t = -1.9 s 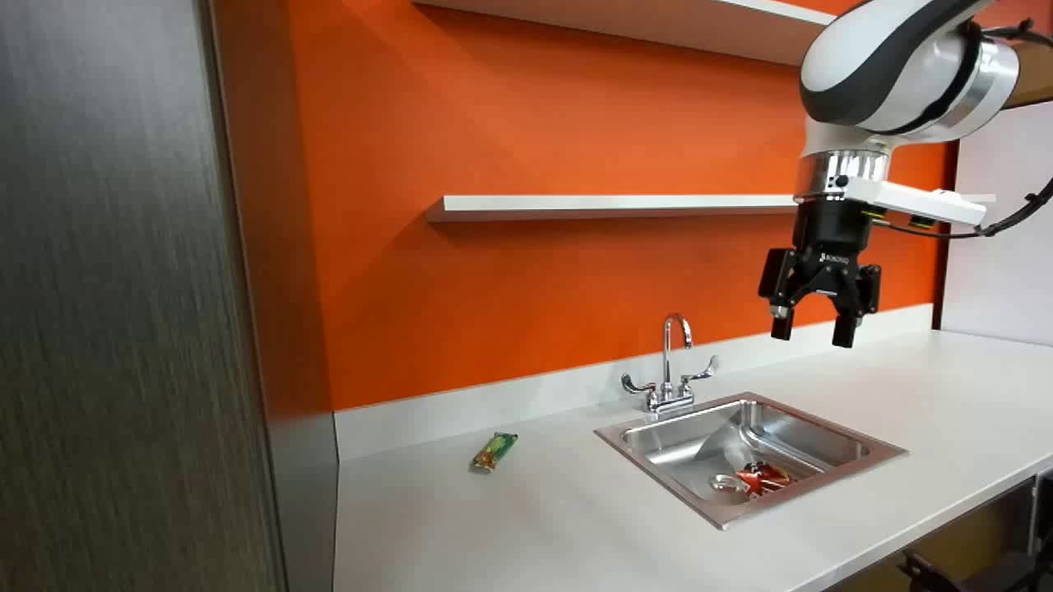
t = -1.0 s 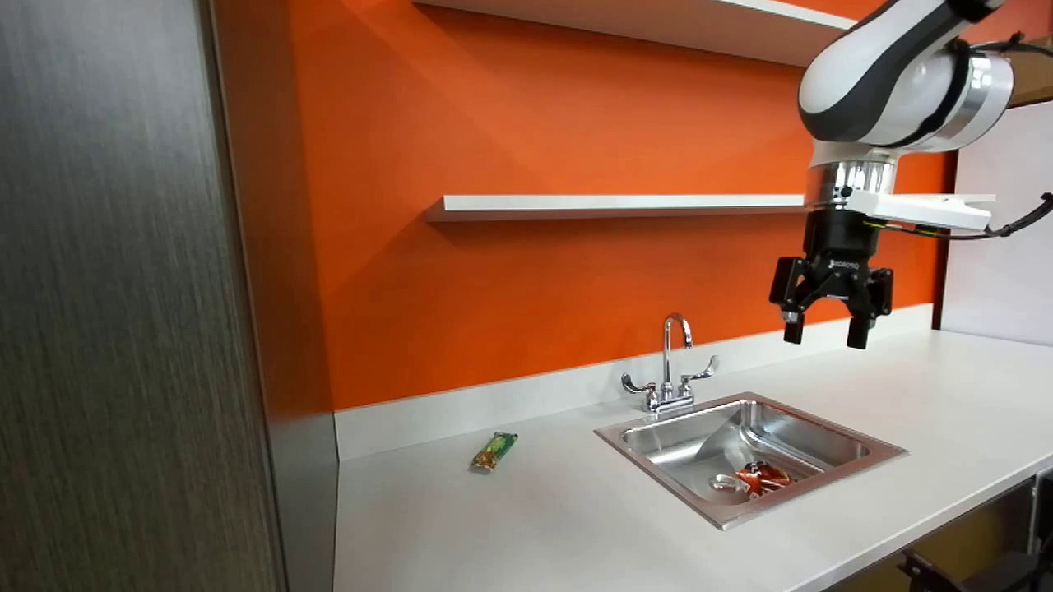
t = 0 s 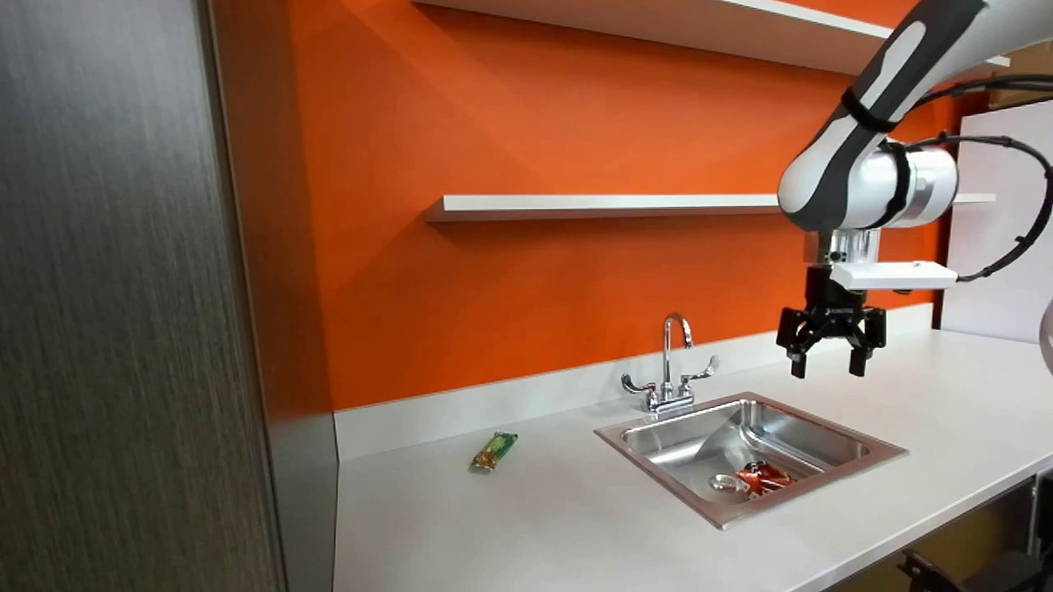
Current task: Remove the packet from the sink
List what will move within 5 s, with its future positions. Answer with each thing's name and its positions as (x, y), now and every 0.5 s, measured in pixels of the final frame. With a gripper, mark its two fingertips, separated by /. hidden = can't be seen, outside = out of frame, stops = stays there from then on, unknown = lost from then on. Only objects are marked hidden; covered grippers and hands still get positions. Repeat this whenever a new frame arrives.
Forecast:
gripper: (853, 374)/(802, 377) (826, 391)/(780, 393) (805, 408)/(762, 409) (800, 430)/(758, 432) (800, 452)/(759, 455) (802, 459)/(763, 465) (800, 464)/(763, 470) (798, 468)/(760, 475) (796, 472)/(759, 479) (785, 478)/(769, 482) (776, 479)/(776, 479)

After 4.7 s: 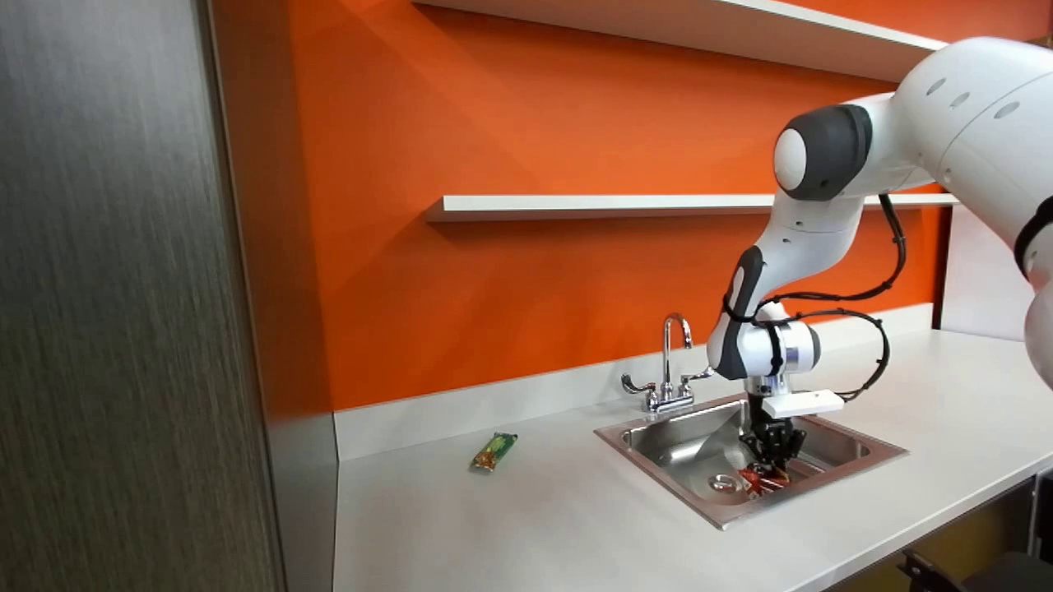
red and orange snack packet: (768, 482) (765, 476) (762, 470) (752, 452) (731, 440) (702, 436) (673, 445) (647, 465) (648, 484) stops
gripper: (781, 480)/(773, 482) (776, 479)/(776, 479) (767, 464)/(767, 464) (754, 441)/(754, 441) (736, 421)/(736, 421) (706, 414)/(706, 414) (666, 425)/(665, 425) (645, 446)/(645, 446) (647, 464)/(645, 466) (649, 450)/(633, 468) (646, 422)/(622, 446)

